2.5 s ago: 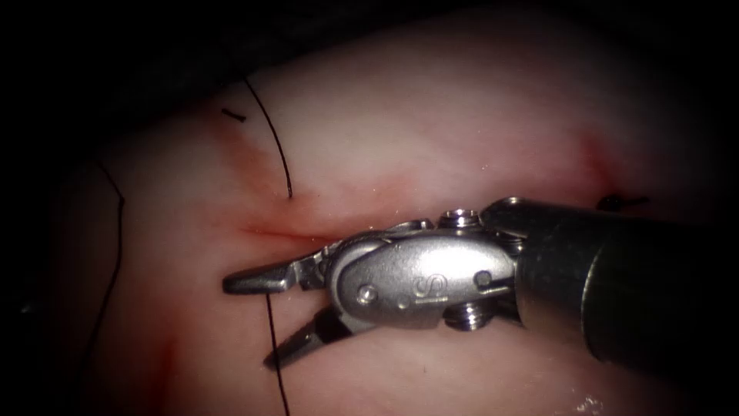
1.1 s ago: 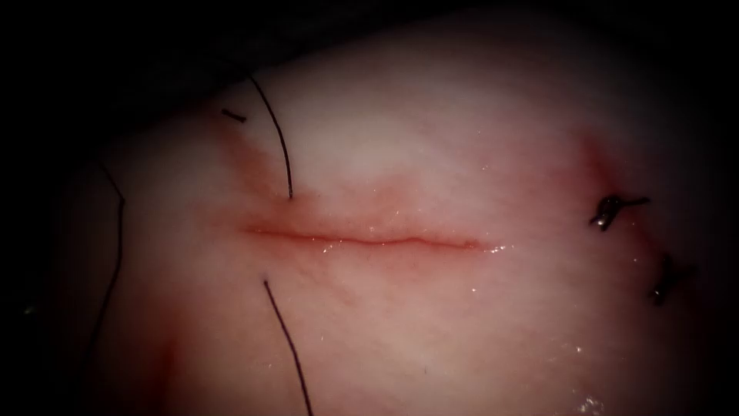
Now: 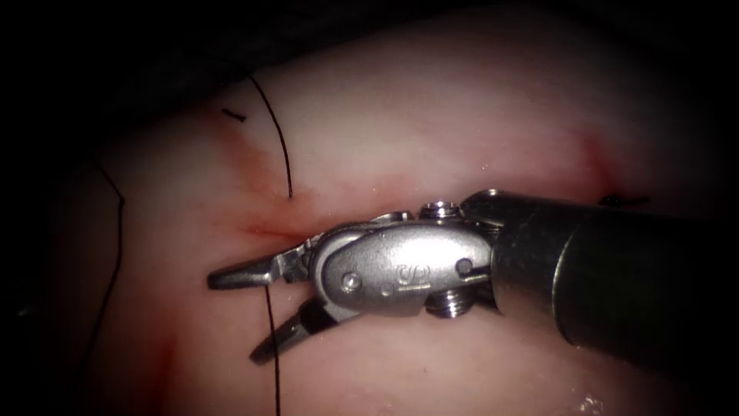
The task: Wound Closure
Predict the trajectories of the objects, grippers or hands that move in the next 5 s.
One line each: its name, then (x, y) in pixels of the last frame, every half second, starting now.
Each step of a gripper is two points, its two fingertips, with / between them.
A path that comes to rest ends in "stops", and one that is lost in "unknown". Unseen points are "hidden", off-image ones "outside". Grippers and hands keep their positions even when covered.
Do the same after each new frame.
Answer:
left gripper: (31, 309)/(31, 315) (33, 309)/(33, 316) (34, 309)/(34, 316) (38, 310)/(38, 317) (39, 311)/(39, 318) (41, 311)/(41, 318) (42, 311)/(42, 318) (43, 311)/(43, 318) (44, 311)/(44, 318) (46, 310)/(46, 318) (51, 309)/(51, 316)
right gripper: (209, 281)/(253, 358) outside outside outside outside (372, 226)/(380, 330) (313, 167)/(289, 239) (293, 141)/(256, 196) (281, 135)/(256, 172) (262, 125)/(254, 141) (258, 105)/(250, 121)

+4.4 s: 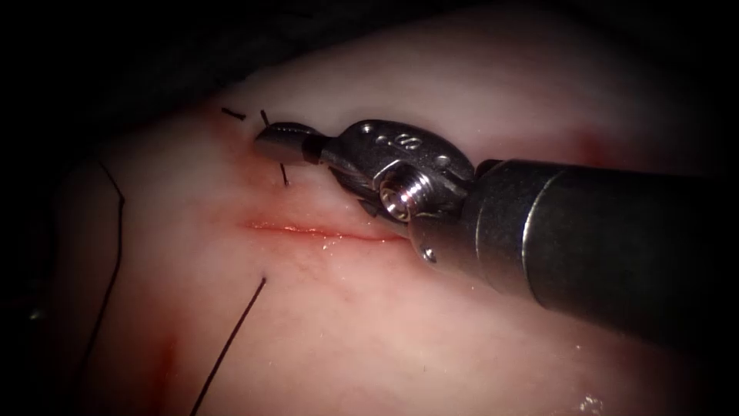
black suture thread: (259, 289) (256, 286) (253, 283) (204, 262) (185, 254) (185, 254) (187, 254) (185, 254) (183, 250) (192, 250) (193, 250)
curved suture needle: hidden hidden (57, 263) (80, 303) (88, 324) stops
left gripper: (45, 311)/(45, 318) (50, 309)/(50, 317) (54, 307)/(54, 315) (59, 345)/(48, 383) outside (144, 342)/(127, 414) (225, 332)/(216, 396) (246, 355)/(242, 383) (254, 306)/(250, 326) (280, 285)/(275, 304) (283, 280)/(279, 299)
right gripper: (263, 129)/(255, 144) (259, 109)/(251, 125) (254, 89)/(246, 105) (294, 49)/(265, 101) (365, 52)/(340, 131) (432, 101)/(424, 197) (430, 135)/(424, 232) (423, 155)/(418, 254) (356, 195)/(351, 297) (261, 199)/(263, 289) (249, 221)/(249, 263)

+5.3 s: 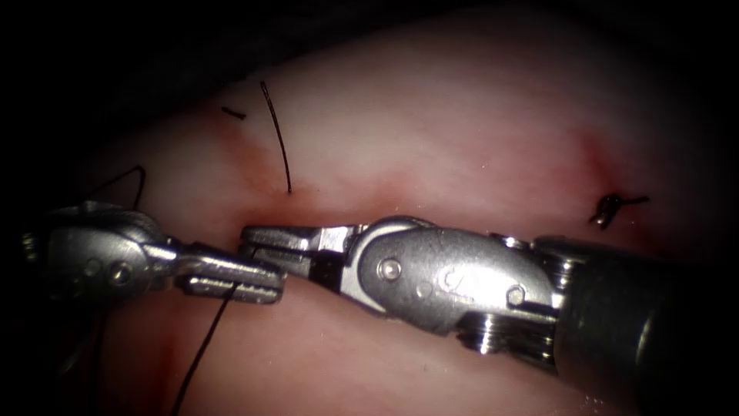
black suture thread: (194, 250) (210, 246) (218, 243) (224, 240) (211, 244) (187, 223) (179, 203) (183, 200) (192, 220) (191, 225) (188, 232)
left gripper: (285, 276)/(281, 296) (241, 190)/(196, 413) (283, 286)/(263, 392) (330, 376)/(329, 388) (301, 380)/(298, 398) (133, 297)/(131, 318) (67, 233)/(66, 254) (106, 200)/(105, 222) (159, 156)/(158, 177) (206, 205)/(209, 217) (212, 223)/(212, 240)
right gripper: (242, 235)/(240, 248) (281, 196)/(278, 213) (295, 180)/(292, 195) (306, 166)/(303, 181) (303, 176)/(301, 191) (298, 209)/(298, 276) (287, 178)/(286, 244) (264, 131)/(261, 147) (208, 207)/(206, 223) (199, 173)/(195, 190) (194, 178)/(198, 217)

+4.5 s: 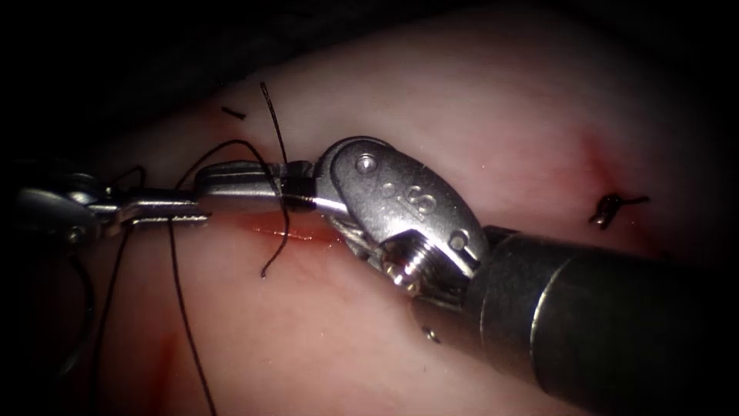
black suture thread: (191, 225) (188, 232) (185, 239) (186, 239) (188, 238) (190, 237) (191, 241) (192, 246) (196, 246) (196, 241) (204, 242)
left gripper: (206, 205)/(209, 217) (212, 223)/(212, 240) (218, 241)/(215, 262) (214, 234)/(209, 256) (206, 221)/(201, 242) (199, 208)/(192, 228) (208, 201)/(202, 221) (221, 195)/(216, 215) (236, 198)/(233, 217) (241, 217)/(239, 234) (260, 239)/(258, 255)
right gripper: (199, 173)/(195, 190) (194, 178)/(198, 217) (189, 183)/(201, 245) (192, 200)/(202, 254) (197, 220)/(202, 258) (201, 241)/(202, 262) (199, 233)/(197, 268) (196, 218)/(191, 275) (206, 199)/(198, 257) (225, 171)/(216, 213) (261, 151)/(244, 182)

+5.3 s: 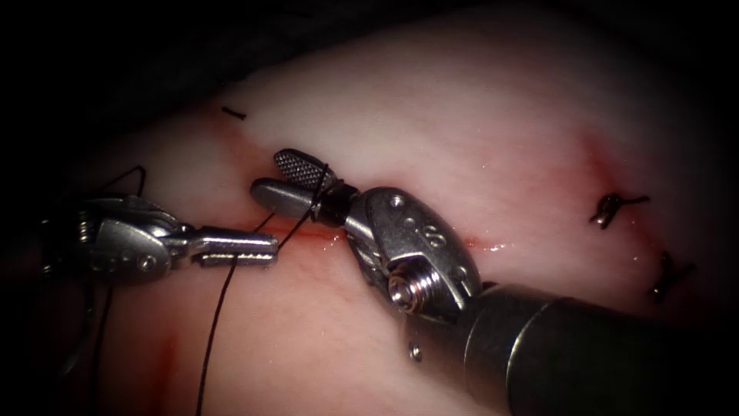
black suture thread: (211, 245) (219, 247) (224, 242) (221, 244) (211, 236) (227, 241) (242, 232) (250, 223) (258, 222) (266, 223) (270, 223)
left gripper: (277, 242)/(275, 259) (293, 234)/(290, 250) (300, 223)/(298, 238) (295, 229)/(293, 244) (260, 218)/(258, 234) (267, 143)/(266, 159) (281, 80)/(280, 95) (297, 53)/(295, 67) (309, 35)/(307, 47) (319, 16)/(318, 27) (328, 5)/(326, 16)
right gripper: (275, 156)/(252, 188) (288, 158)/(257, 196) (292, 154)/(259, 188) (286, 146)/(274, 160) (288, 162)/(283, 172) (273, 204)/(262, 214) (265, 217)/(251, 228) (266, 219)/(251, 229) (253, 250)/(237, 260) (236, 289)/(220, 299) (227, 307)/(211, 317)

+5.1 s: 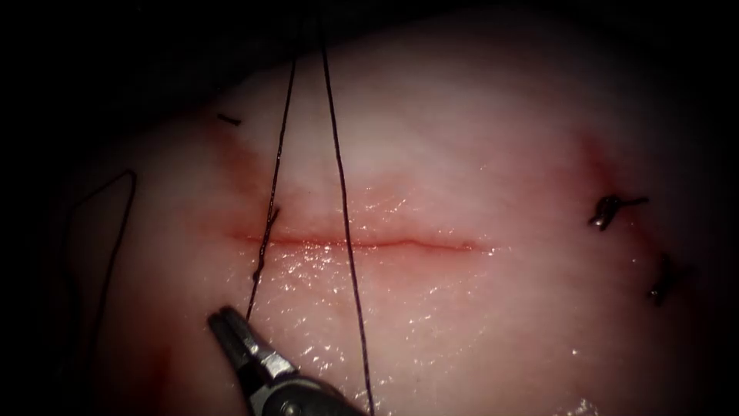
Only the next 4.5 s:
black suture thread: (270, 223) (271, 226) (211, 244) (209, 268) (202, 270) (188, 233) (200, 250) (202, 238) (207, 240) (209, 243)
left gripper: (329, 3)/(328, 15) (331, 0)/(330, 10) (275, 30)/(274, 46) (91, 124)/(85, 147) (89, 112)/(82, 136) (83, 171)/(76, 198) (167, 269)/(161, 296) (207, 284)/(201, 307) (224, 280)/(221, 298) (221, 250)/(216, 266)
right gripper: (226, 307)/(210, 318) (229, 315)/(211, 326) (197, 343)/(156, 404) (266, 298)/(209, 385) (303, 325)/(271, 414) (269, 282)/(264, 298) (188, 281)/(185, 298) (166, 205)/(163, 221) (143, 200)/(139, 220) (143, 217)/(143, 239)

